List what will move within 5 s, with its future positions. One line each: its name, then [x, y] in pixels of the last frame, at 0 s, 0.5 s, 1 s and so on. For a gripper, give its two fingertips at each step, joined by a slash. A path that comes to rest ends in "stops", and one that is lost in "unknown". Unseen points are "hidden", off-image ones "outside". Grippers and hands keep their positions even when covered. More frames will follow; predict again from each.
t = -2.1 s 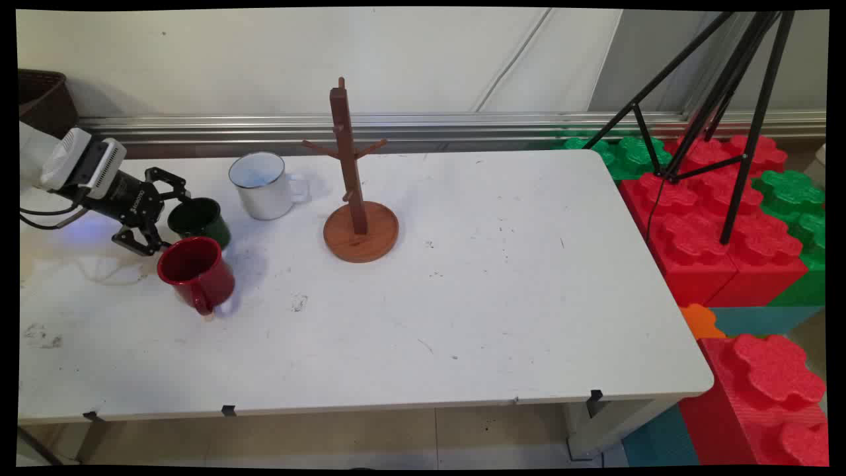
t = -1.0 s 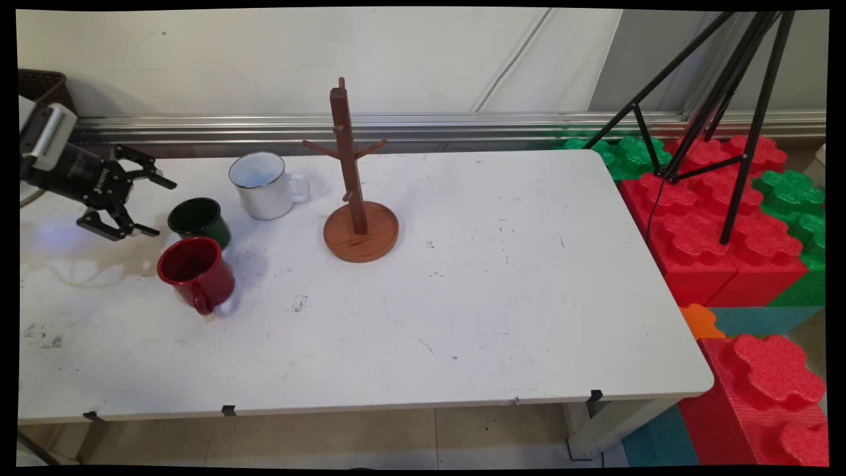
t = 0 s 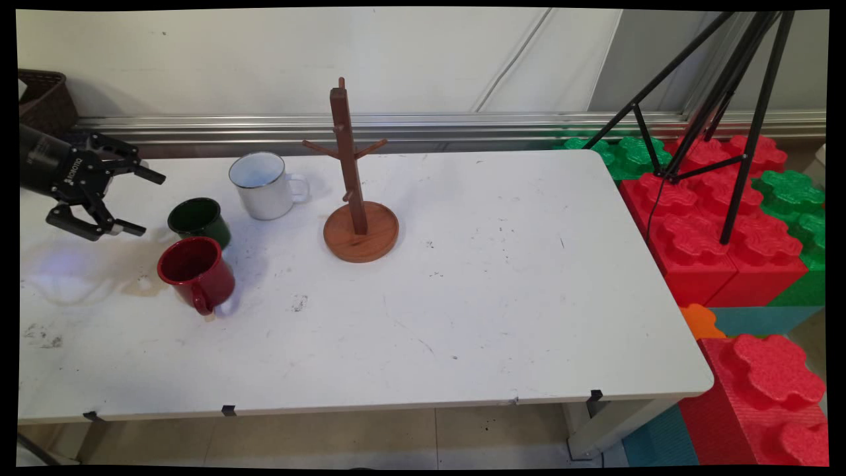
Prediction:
black two-finger gripper: [164, 181]/[144, 233] [160, 191]/[138, 244] [156, 200]/[131, 254] [152, 210]/[125, 265] [152, 222]/[120, 276] [154, 233]/[118, 284] [162, 243]/[124, 289] [173, 251]/[134, 295] [183, 258]/[145, 299] [191, 259]/[158, 299] [195, 260]/[163, 297]

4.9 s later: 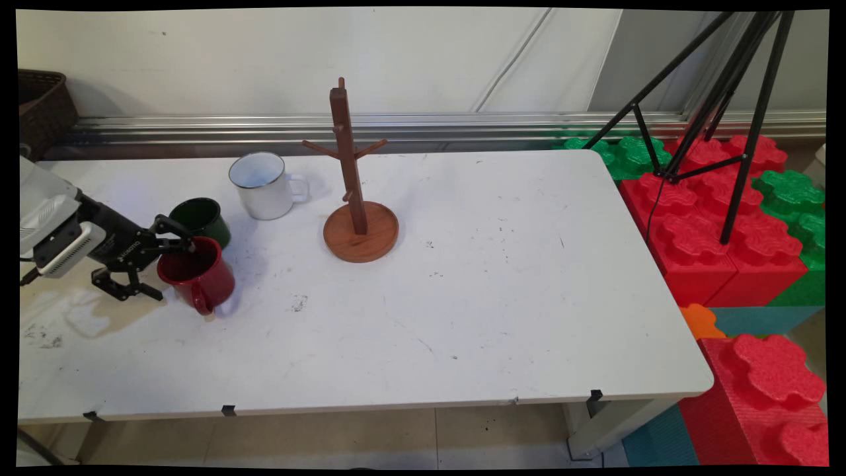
red mug: [197, 275] [196, 269] [194, 263] [192, 258] [189, 259] [189, 258] [203, 248] [227, 234] [259, 223] [287, 219] [310, 218]
black two-finger gripper: [196, 259]/[163, 297] [192, 265]/[169, 294] [189, 270]/[176, 290] [186, 276]/[181, 288] [184, 280]/[179, 292] [186, 281]/[182, 293] [200, 274]/[196, 284] [225, 263]/[221, 272] [259, 251]/[255, 260] [289, 246]/[285, 254] [315, 243]/[311, 251]

